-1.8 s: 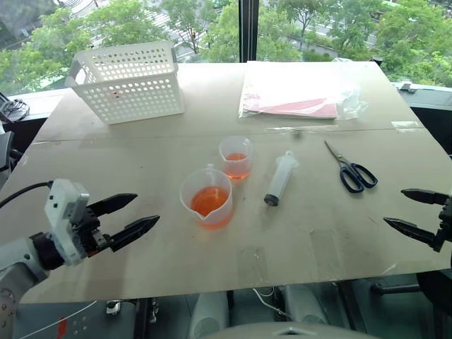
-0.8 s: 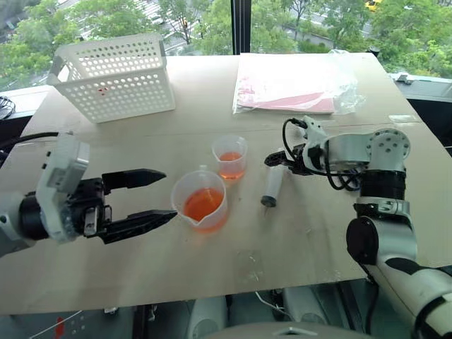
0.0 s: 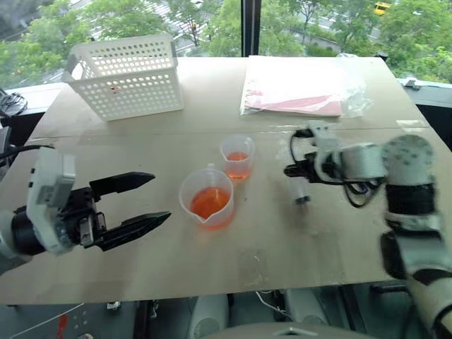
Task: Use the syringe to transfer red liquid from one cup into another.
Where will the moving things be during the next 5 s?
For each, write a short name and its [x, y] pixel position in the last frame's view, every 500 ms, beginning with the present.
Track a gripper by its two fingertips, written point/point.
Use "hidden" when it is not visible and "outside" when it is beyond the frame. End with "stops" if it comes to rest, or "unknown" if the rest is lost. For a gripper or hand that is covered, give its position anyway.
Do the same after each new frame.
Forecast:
clear plastic syringe: [295, 174] [262, 131] [229, 95] [201, 158] [192, 186] [192, 189] [194, 184] [194, 178] [194, 176] [194, 176] [188, 169]
left gripper: [155, 177]/[172, 213] [131, 129]/[153, 157] [108, 87]/[135, 106] [119, 92]/[143, 117] [141, 106]/[160, 140] [166, 126]/[173, 161] [188, 145]/[189, 151] [191, 135]/[193, 141] [191, 129]/[192, 135] [190, 129]/[191, 134] [143, 111]/[162, 142]
right gripper: [287, 168]/[283, 172] [261, 121]/[250, 130] [235, 81]/[217, 96] [206, 143]/[194, 166] [193, 170]/[186, 195] [192, 172]/[186, 197] [194, 168]/[186, 192] [196, 162]/[187, 185] [196, 163]/[188, 186] [196, 164]/[188, 186] [191, 159]/[182, 181]

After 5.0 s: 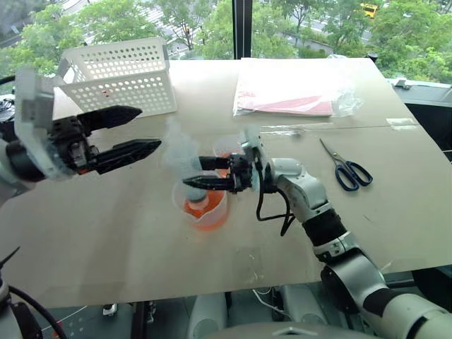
clear plastic syringe: [188, 169] [192, 126] [195, 112] [207, 91] [224, 106] [219, 113] [222, 106] [218, 107] [219, 107] [219, 116] [220, 126]
left gripper: [143, 111]/[162, 142] [134, 115]/[156, 131] [134, 117]/[158, 126] [135, 99]/[162, 112] [160, 66]/[188, 93] [190, 49]/[206, 84] [173, 59]/[189, 91] [190, 32]/[208, 65] [211, 49]/[216, 61] [217, 68]/[219, 73] [220, 84]/[220, 90]
right gripper: [191, 159]/[182, 181] [198, 118]/[184, 138] [201, 103]/[185, 123] [213, 85]/[197, 103] [227, 101]/[215, 115] [222, 106]/[210, 122] [225, 100]/[213, 115] [222, 102]/[210, 118] [223, 102]/[211, 118] [223, 109]/[211, 126] [224, 114]/[213, 131]

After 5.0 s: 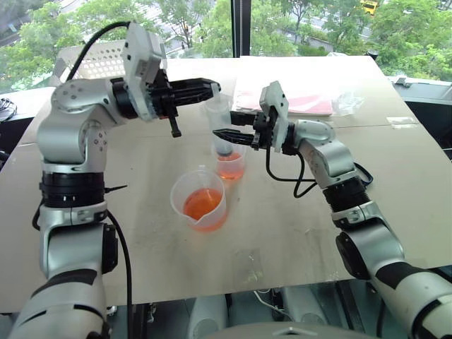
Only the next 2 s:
clear plastic syringe: [220, 126] [219, 105] [261, 54] [310, 146] [324, 197]
left gripper: [220, 84]/[220, 90] [205, 68]/[210, 81] [174, 110]/[184, 123] [170, 150]/[180, 170] [175, 180]/[180, 212]
right gripper: [224, 114]/[213, 131] [222, 93]/[209, 112] [270, 45]/[254, 56] [309, 139]/[300, 145] [317, 188]/[312, 192]

